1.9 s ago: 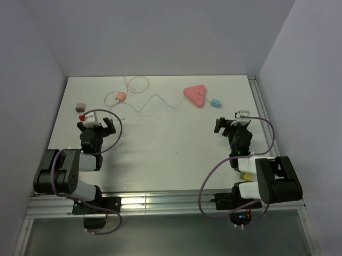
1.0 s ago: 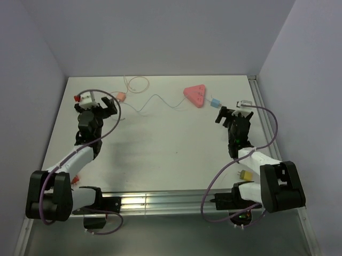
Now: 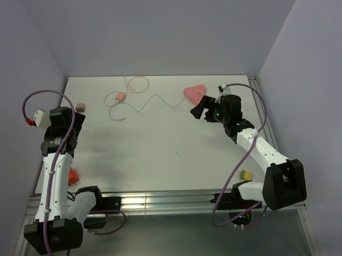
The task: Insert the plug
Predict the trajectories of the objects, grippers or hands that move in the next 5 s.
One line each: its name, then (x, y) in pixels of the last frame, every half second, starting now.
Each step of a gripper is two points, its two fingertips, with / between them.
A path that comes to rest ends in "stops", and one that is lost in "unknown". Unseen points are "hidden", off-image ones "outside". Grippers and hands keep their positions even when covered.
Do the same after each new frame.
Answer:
red cube socket: (72, 177) (72, 177) (72, 177) (72, 175) (70, 174) (69, 172) (92, 157) (117, 144) (127, 143) (134, 143) (143, 144)
yellow plug adapter: (246, 175) (246, 175) (246, 175) (246, 175) (246, 175) (246, 175) (246, 175) (246, 175) (241, 173) (235, 170) (231, 168)
robot's left gripper: (71, 134)/(78, 117) (65, 169)/(70, 153) (68, 185)/(67, 172) (64, 180)/(63, 165) (68, 183)/(67, 169) (67, 179)/(67, 168) (88, 153)/(95, 144) (112, 148)/(121, 140) (130, 147)/(139, 140) (131, 147)/(140, 140) (138, 146)/(148, 140)
robot's right gripper: (191, 111)/(205, 113) (192, 113)/(206, 115) (190, 116)/(204, 117) (190, 117)/(204, 117) (190, 119)/(205, 119) (210, 116)/(225, 124) (229, 128)/(243, 140) (238, 148)/(249, 162) (242, 160)/(250, 176) (242, 165)/(246, 174) (205, 146)/(213, 153)

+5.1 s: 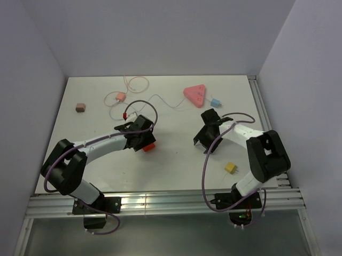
red cube socket: (148, 145) (156, 145) (158, 145) (155, 147) stops
yellow plug adapter: (231, 168) (231, 168) (231, 168) (224, 163) (213, 155) (211, 152) (210, 151) (200, 150) (176, 148) (152, 143) (146, 139)
robot's left gripper: (143, 147)/(153, 142) (150, 148)/(160, 143) (153, 151)/(166, 145) (145, 157)/(161, 151) (139, 154)/(156, 147) (131, 151)/(148, 143) (128, 154)/(145, 148) (134, 155)/(148, 151) (139, 144)/(149, 146) (139, 137)/(148, 141) (144, 140)/(150, 142)
robot's right gripper: (196, 144)/(205, 152) (217, 144)/(229, 157) (230, 159)/(240, 175) (222, 156)/(232, 170) (195, 146)/(207, 156) (206, 135)/(220, 142) (206, 147)/(221, 151) (205, 150)/(214, 153) (168, 143)/(174, 148) (150, 136)/(154, 144) (144, 134)/(148, 141)

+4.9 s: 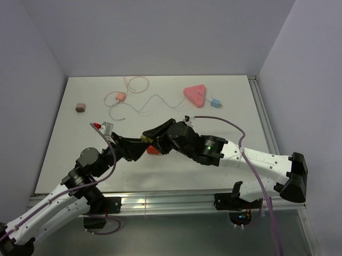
yellow plug adapter: (147, 139) (143, 142) (139, 145) (142, 149) (144, 151) (145, 151) (148, 151) (156, 141) (157, 136) (153, 139) (152, 138)
robot's left gripper: (143, 139)/(150, 142) (145, 141)/(148, 142) (144, 146)/(146, 149) (147, 149)/(148, 153) (149, 149)/(150, 154) (150, 149)/(151, 155) (147, 141)/(152, 156) (130, 146)/(142, 141) (126, 157)/(131, 152) (126, 156)/(131, 150) (125, 155)/(130, 149)
robot's right gripper: (145, 133)/(149, 140) (139, 137)/(145, 144) (145, 140)/(158, 145) (146, 140)/(155, 149) (143, 145)/(153, 154) (140, 149)/(149, 157) (142, 149)/(149, 154) (159, 126)/(168, 128) (154, 136)/(163, 137) (149, 140)/(158, 140) (148, 138)/(156, 139)

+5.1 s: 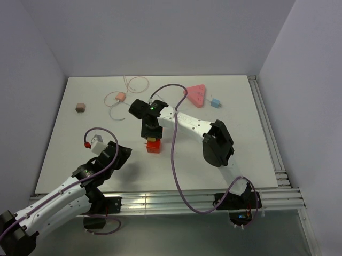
robot's left gripper: (125, 155)/(130, 149) (124, 155)/(129, 149) (125, 155)/(130, 149) (124, 155)/(129, 150) (124, 156)/(129, 150) (122, 158)/(130, 148) (120, 159)/(128, 149) (119, 160)/(127, 150) (109, 151)/(123, 138) (78, 122)/(89, 107) (74, 115)/(82, 103)
robot's right gripper: (149, 138)/(157, 139) (149, 136)/(157, 136) (150, 136)/(159, 137) (151, 137)/(159, 138) (151, 138)/(159, 139) (151, 139)/(159, 139) (149, 140)/(157, 140) (148, 140)/(156, 139) (147, 128)/(164, 127) (174, 133)/(193, 132) (177, 154)/(193, 153)

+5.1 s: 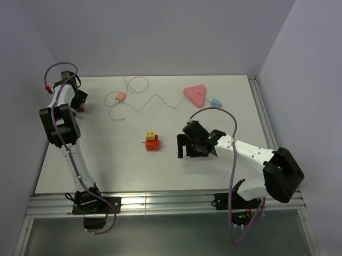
pinkish-brown plug adapter: (81, 108) (82, 107) (91, 112) (129, 122) (155, 145) (164, 154) (166, 156) hidden (189, 144) (194, 147) (195, 148)
robot's left gripper: (75, 116)/(83, 104) (78, 113)/(84, 103) (86, 118)/(91, 109) (130, 125)/(137, 121) (153, 148)/(161, 151) (158, 152)/(167, 157) (159, 153)/(169, 159) (145, 149)/(163, 153) (136, 151)/(155, 150) (140, 144)/(158, 143) (146, 143)/(159, 143)
robot's right gripper: (180, 156)/(196, 155) (184, 153)/(200, 153) (180, 151)/(194, 150) (168, 146)/(177, 144) (158, 134)/(169, 136) (162, 147)/(174, 149) (164, 156)/(170, 157) (170, 148)/(174, 148) (191, 144)/(195, 145) (196, 147)/(200, 148) (195, 148)/(200, 148)

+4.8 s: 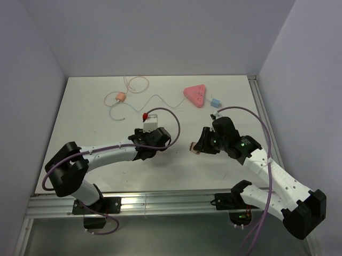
red cube socket: hidden hidden (159, 152) (161, 160) (162, 164) stops
pinkish-brown plug adapter: (195, 148) (195, 148) (191, 154) (183, 163) (177, 169) (173, 167) (172, 166) (171, 165) (170, 165) (170, 159) (170, 159)
robot's left gripper: (143, 142)/(159, 142) (147, 143)/(158, 143) (147, 147)/(158, 147) (152, 159)/(161, 161) (152, 164)/(160, 165) (152, 167)/(160, 167) stops
robot's right gripper: (196, 148)/(200, 148) (195, 148)/(200, 148) (193, 151)/(198, 152) (184, 163)/(187, 164) (178, 168)/(181, 170) (172, 163)/(176, 165) (170, 163)/(174, 165) (171, 164)/(175, 166) (169, 163)/(173, 165) (169, 158)/(173, 160) (170, 158)/(174, 159)

